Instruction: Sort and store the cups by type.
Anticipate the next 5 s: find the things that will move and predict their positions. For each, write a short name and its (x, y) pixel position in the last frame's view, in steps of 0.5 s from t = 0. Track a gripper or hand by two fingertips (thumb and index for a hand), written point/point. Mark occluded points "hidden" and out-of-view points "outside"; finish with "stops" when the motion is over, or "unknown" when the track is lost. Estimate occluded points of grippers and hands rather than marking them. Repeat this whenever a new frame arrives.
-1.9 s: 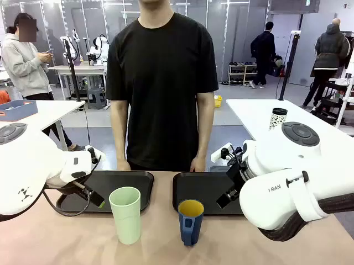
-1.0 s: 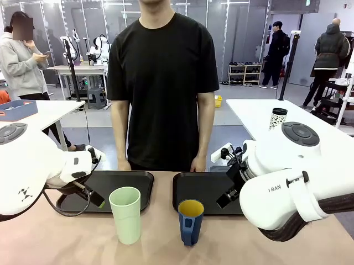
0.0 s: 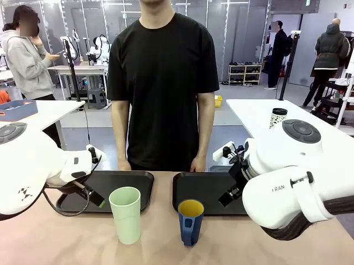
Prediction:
hand on the left: (131, 174)/(127, 181) (131, 174)/(127, 181) (130, 174)/(126, 181) (130, 174)/(126, 181) (130, 174)/(126, 181) (130, 174)/(126, 181) (130, 145)/(123, 147) (129, 109)/(120, 105) (137, 146)/(121, 159) (138, 157)/(124, 177) (139, 158)/(126, 179)
hand on the right: (191, 172)/(196, 179) (191, 172)/(195, 179) (191, 172)/(195, 179) (190, 172)/(195, 179) (190, 172)/(195, 179) (190, 172)/(195, 179) (191, 172)/(195, 179) (191, 172)/(195, 179) (190, 172)/(194, 177) (188, 169)/(191, 173) (188, 169)/(191, 173)
robot's left gripper: (102, 204)/(85, 191) (92, 172)/(73, 160) (92, 158)/(72, 144) (92, 159)/(72, 144) (77, 165)/(57, 155) (72, 167)/(53, 159) (74, 164)/(56, 158) stops
robot's right gripper: (241, 189)/(222, 203) (256, 161)/(232, 174) (259, 148)/(232, 161) (258, 147)/(232, 161) (269, 159)/(243, 169) (276, 167)/(252, 171) (274, 170)/(250, 173) stops

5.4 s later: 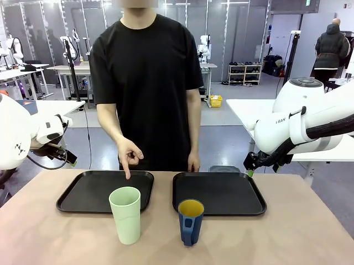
robot's left gripper: (74, 165)/(56, 158) (74, 165)/(56, 158) (64, 170)/(52, 155) (44, 181)/(47, 160) (42, 184)/(47, 163) (44, 204)/(55, 183) (41, 229)/(60, 208) (67, 218)/(80, 197) (96, 216)/(106, 195) (104, 217)/(117, 197) (103, 216)/(116, 195)

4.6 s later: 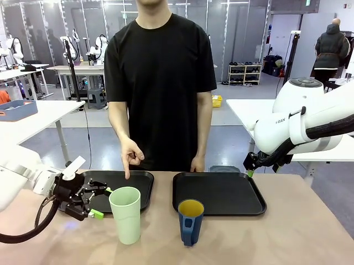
light green cup: (126, 215) (126, 215) (126, 215) (126, 215) (126, 215) (126, 215) (128, 216) (131, 218) (133, 218) (134, 217) (125, 206)
hand on the left: (143, 158)/(127, 179) (144, 159)/(128, 179) (144, 159)/(129, 179) (144, 159)/(129, 179) (145, 159)/(130, 179) (145, 159)/(130, 178) (145, 158)/(131, 178) (145, 159)/(131, 179) (142, 156)/(131, 172) (138, 152)/(133, 162) (131, 159)/(128, 167)
robot's left gripper: (104, 217)/(116, 196) (104, 217)/(116, 196) (106, 220)/(120, 199) (109, 223)/(124, 203) (113, 225)/(127, 205) (115, 225)/(130, 205) (120, 228)/(137, 207) (126, 230)/(143, 210) (130, 236)/(147, 215) (136, 232)/(149, 217) (140, 228)/(148, 218)

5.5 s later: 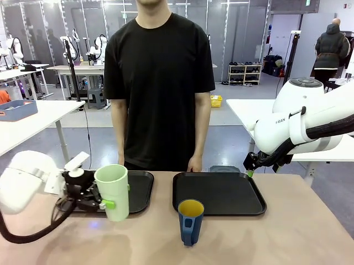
light green cup: (113, 192) (101, 189) (101, 189) (101, 189) (101, 189) (101, 189) (102, 190) (103, 190) (122, 184) (145, 178) (169, 171)
hand on the right: (188, 172)/(192, 178) (188, 172)/(192, 178) (188, 172)/(192, 179) (185, 129)/(192, 135) (182, 105)/(193, 115) (181, 142)/(195, 162) (180, 143)/(193, 163) (179, 143)/(192, 163) (180, 144)/(192, 164) (182, 144)/(194, 164) (183, 144)/(195, 164)
robot's left gripper: (118, 206)/(131, 189) (105, 201)/(116, 184) (105, 202)/(116, 185) (105, 202)/(116, 185) (105, 202)/(116, 185) (105, 202)/(116, 185) (105, 202)/(116, 185) (105, 203)/(117, 185) (131, 192)/(141, 175) (172, 180)/(180, 165) (178, 179)/(186, 165)

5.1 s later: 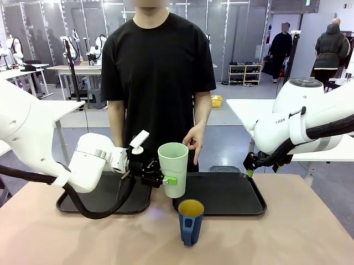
light green cup: (174, 169) (181, 168) (204, 167) (208, 170) (210, 174) (209, 177) (207, 177) stops
hand on the right: (184, 144)/(195, 165) (183, 142)/(195, 164) (183, 142)/(194, 163) (183, 141)/(195, 161) (183, 141)/(195, 161) (183, 141)/(195, 161) (183, 141)/(194, 162) (183, 142)/(194, 162) (183, 142)/(194, 162) (188, 160)/(194, 171) (191, 168)/(196, 175)
robot's left gripper: (177, 180)/(185, 165) (185, 178)/(192, 164) (207, 176)/(212, 163) (214, 177)/(217, 165) (214, 181)/(217, 170) (213, 186)/(216, 175) (211, 185)/(214, 174) (211, 185)/(212, 173) (209, 185)/(211, 173) (205, 185)/(207, 172) (197, 185)/(200, 172)

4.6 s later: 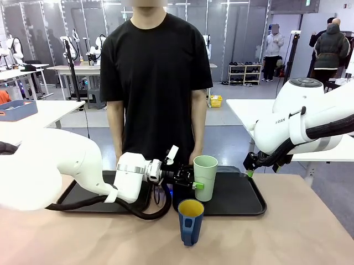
hand on the left: (122, 171)/(120, 178) (122, 171)/(120, 178) (122, 171)/(120, 178) (122, 171)/(120, 178) (122, 171)/(120, 178) (122, 171)/(120, 178) (122, 171)/(120, 178) (121, 172)/(119, 179) (117, 172)/(115, 179) (113, 172)/(111, 179) (119, 172)/(117, 179)
hand on the right: (190, 165)/(194, 173) (192, 169)/(196, 176) (190, 170)/(195, 176) (189, 171)/(194, 177) (187, 171)/(192, 177) (186, 143)/(193, 153) (185, 51)/(196, 77) (168, 120)/(182, 146) (167, 126)/(182, 153) (166, 131)/(181, 159) (166, 134)/(179, 162)
robot's left gripper: (204, 185)/(206, 172) (195, 185)/(198, 172) (183, 184)/(186, 170) (181, 186)/(184, 171) (180, 186)/(184, 172) (155, 188)/(159, 172) (109, 199)/(111, 178) (76, 202)/(79, 180) (66, 203)/(70, 182) stops

